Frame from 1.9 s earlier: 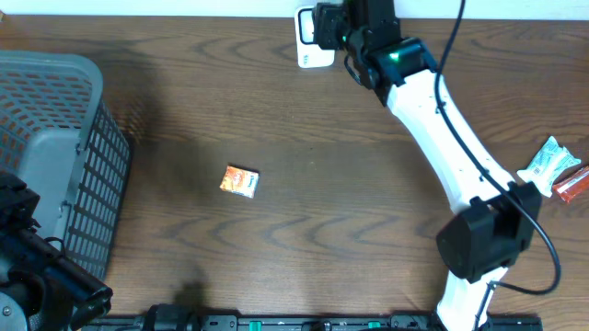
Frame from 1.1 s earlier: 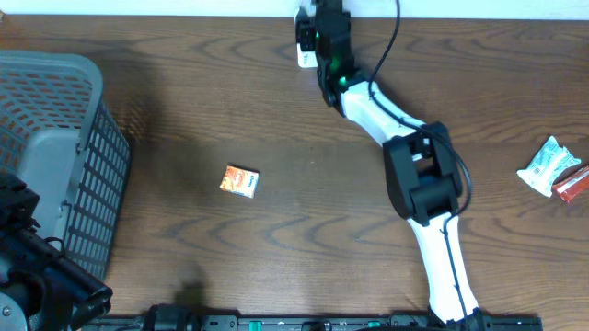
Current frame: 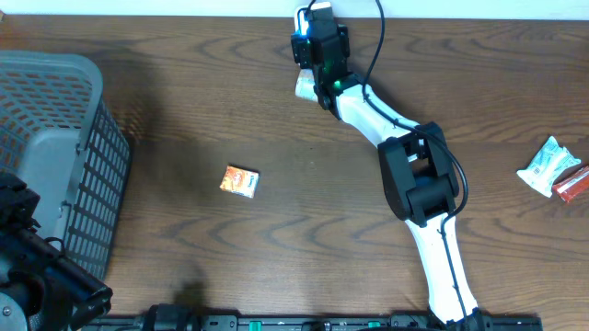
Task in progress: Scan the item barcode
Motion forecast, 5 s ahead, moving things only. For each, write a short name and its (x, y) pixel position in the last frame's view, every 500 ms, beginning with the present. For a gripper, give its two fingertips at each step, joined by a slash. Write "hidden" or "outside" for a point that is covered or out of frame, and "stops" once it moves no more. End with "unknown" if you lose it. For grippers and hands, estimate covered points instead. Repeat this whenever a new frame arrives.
robot's right gripper: (301, 32)/(333, 27) (310, 41)/(354, 36) (288, 75)/(329, 74) (289, 73)/(330, 69) (305, 82)/(340, 62) (315, 86)/(345, 64) (309, 107)/(337, 86) (307, 118)/(334, 96) (303, 86)/(334, 63) (302, 84)/(335, 66) (295, 97)/(327, 80)

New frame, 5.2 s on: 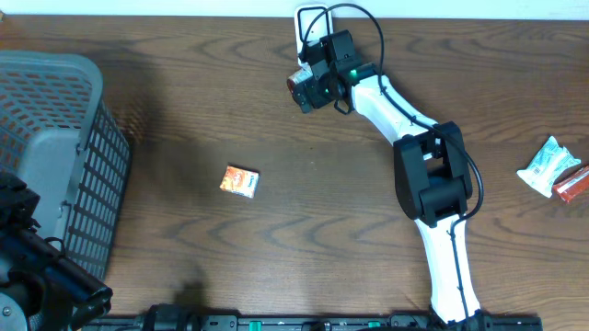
white jar with green lid: (305, 80) (308, 81) hidden (457, 101) (550, 123) (586, 150) (584, 162) hidden (582, 151) stops
robot's right gripper: (295, 96)/(326, 79) (299, 93)/(325, 80) (345, 97)/(378, 83) (438, 108)/(477, 108) (546, 118)/(586, 135) (578, 149)/outside (572, 144)/outside (510, 76)/(546, 116) (279, 130)/(323, 149) (220, 168)/(261, 184) (226, 156)/(266, 173)

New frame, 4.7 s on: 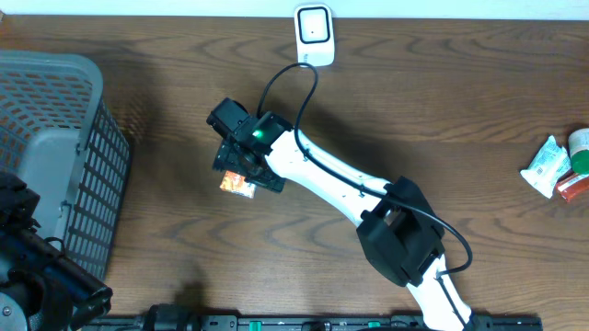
small orange tissue pack: (240, 181) (240, 181) (240, 181) (259, 186) (300, 182) (324, 172) stops
robot's right gripper: (225, 166)/(266, 183) (223, 157)/(263, 173) (223, 171)/(262, 183) (238, 180)/(264, 184) (299, 170)/(325, 173) (321, 155)/(362, 159) (300, 163)/(339, 178) (307, 171)/(342, 189) (315, 165)/(343, 179) (312, 161)/(341, 177) (314, 164)/(337, 175)

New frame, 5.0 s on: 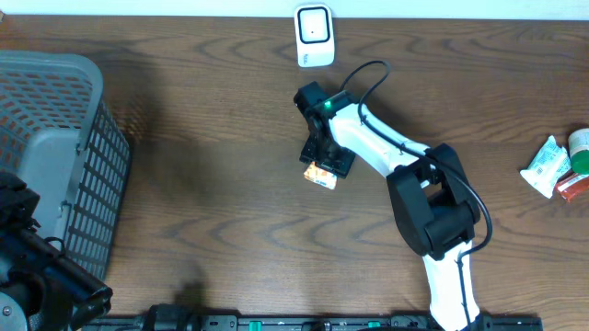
small orange tissue pack: (322, 173) (327, 125) (329, 85) hidden hidden (349, 117) (351, 117) (357, 123) hidden hidden hidden
robot's right gripper: (314, 164)/(337, 175) (318, 117)/(342, 121) (319, 48)/(345, 51) outside outside outside (291, 89)/(333, 83) (336, 108)/(364, 113) (337, 124)/(348, 126) (327, 115)/(334, 117) (370, 134)/(375, 135)

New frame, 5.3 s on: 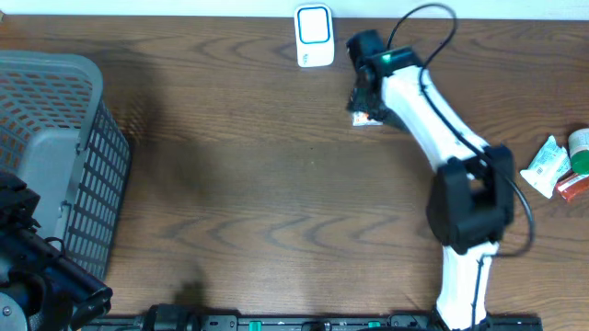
small orange tissue pack: (367, 114) (367, 114) (367, 114) (368, 115) (379, 123) (384, 128) (384, 128) (387, 128) (388, 128) stops
robot's right gripper: (363, 104)/(403, 119) (345, 109)/(386, 115) (354, 103)/(370, 105) (347, 97)/(347, 97) (382, 146)/(382, 146) (371, 113)/(409, 139) (367, 104)/(377, 143) (372, 97)/(385, 133) (369, 106)/(387, 140) (374, 108)/(390, 133) (385, 117)/(396, 137)

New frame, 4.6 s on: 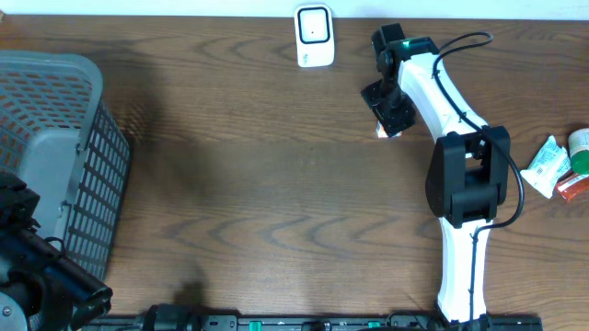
small orange tissue pack: (388, 124) (393, 128) (397, 131) (396, 130) (393, 129) (385, 97) hidden hidden hidden (326, 16) hidden
robot's right gripper: (376, 108)/(392, 135) (386, 116)/(399, 139) (388, 108)/(407, 141) (392, 106)/(412, 139) (395, 122)/(403, 134) (383, 83)/(394, 93) outside/(343, 3) outside outside (316, 12)/(330, 15) (380, 12)/(397, 15)

